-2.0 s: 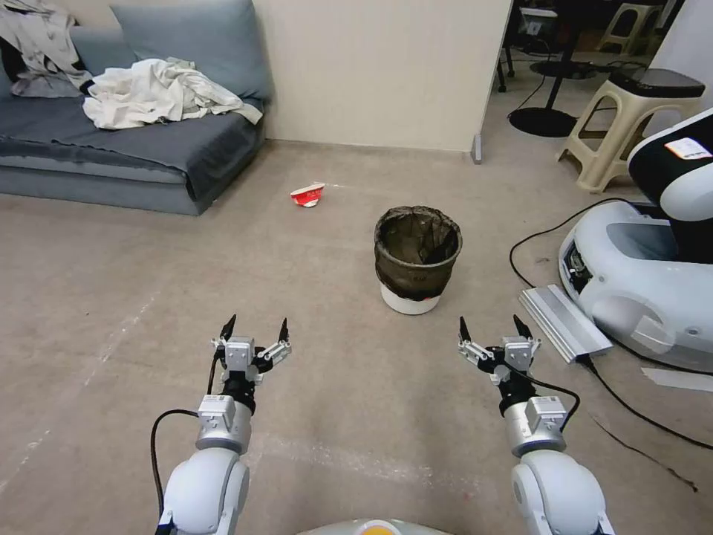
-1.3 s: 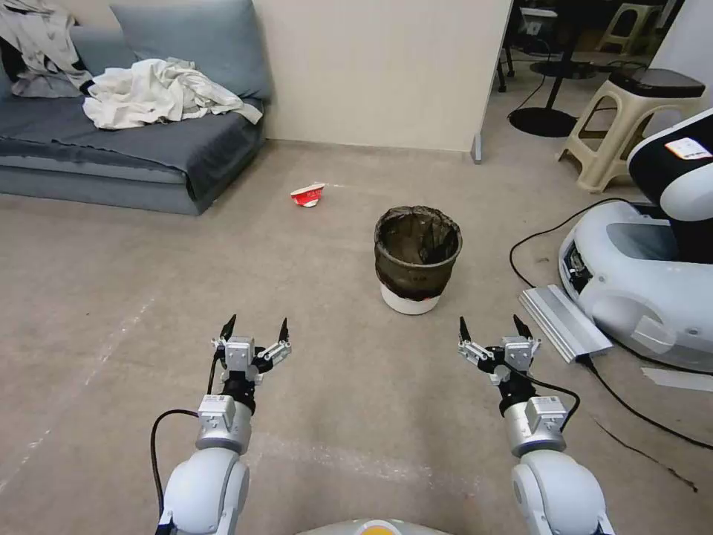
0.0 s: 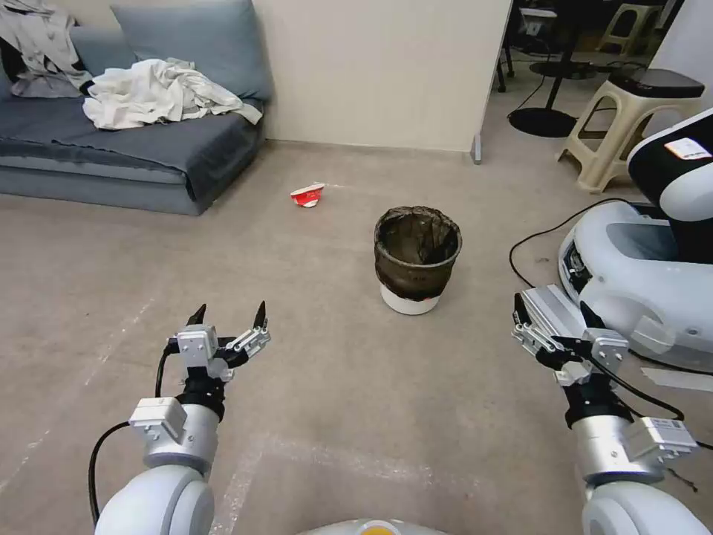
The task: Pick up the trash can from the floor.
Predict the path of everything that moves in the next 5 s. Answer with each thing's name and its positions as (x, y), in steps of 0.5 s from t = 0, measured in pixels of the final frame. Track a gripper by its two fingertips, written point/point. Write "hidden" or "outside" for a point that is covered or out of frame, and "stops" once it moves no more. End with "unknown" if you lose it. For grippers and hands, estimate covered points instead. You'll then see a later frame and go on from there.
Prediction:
white trash can with black liner: (417, 259) (394, 257) (362, 256) (362, 261) (362, 276) (362, 300) (363, 324) (365, 344) (365, 350) stops
left gripper: (205, 303)/(264, 300) (207, 305)/(265, 302) (204, 307)/(262, 302) (203, 305)/(262, 301) (203, 305)/(261, 301) (203, 305)/(261, 301) (202, 304)/(261, 300) (202, 303)/(261, 300) (220, 298)/(276, 298) (282, 310)/(330, 317) (324, 326)/(364, 337)

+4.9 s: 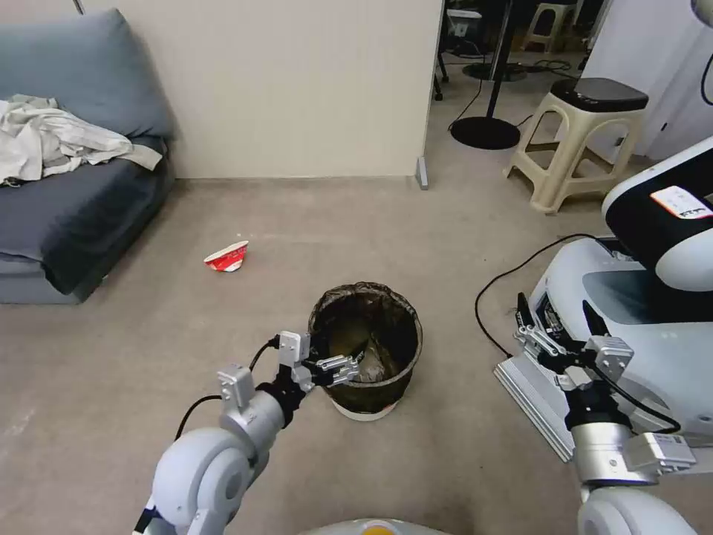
left gripper: (328, 328)/(368, 339) (312, 321)/(348, 329) (301, 330)/(334, 337) (306, 331)/(337, 338) (309, 331)/(339, 338) (307, 329)/(337, 336) (307, 332)/(336, 339) (309, 340)/(329, 345) (311, 347)/(319, 349) (309, 349)/(315, 350) (303, 346)/(308, 347)

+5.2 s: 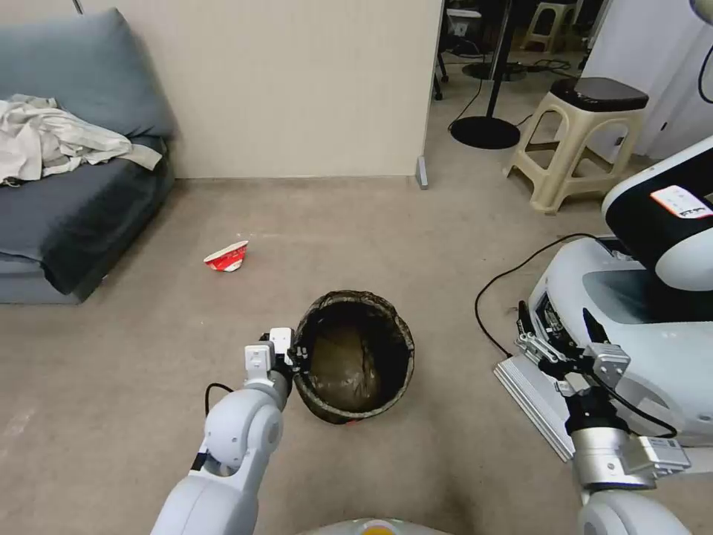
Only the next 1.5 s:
white trash can with black liner: (353, 356) (346, 344) (339, 337) (335, 332)
left gripper: (299, 344)/(304, 346) (286, 338)/(292, 339) (277, 335)/(283, 337) (272, 333)/(277, 335)

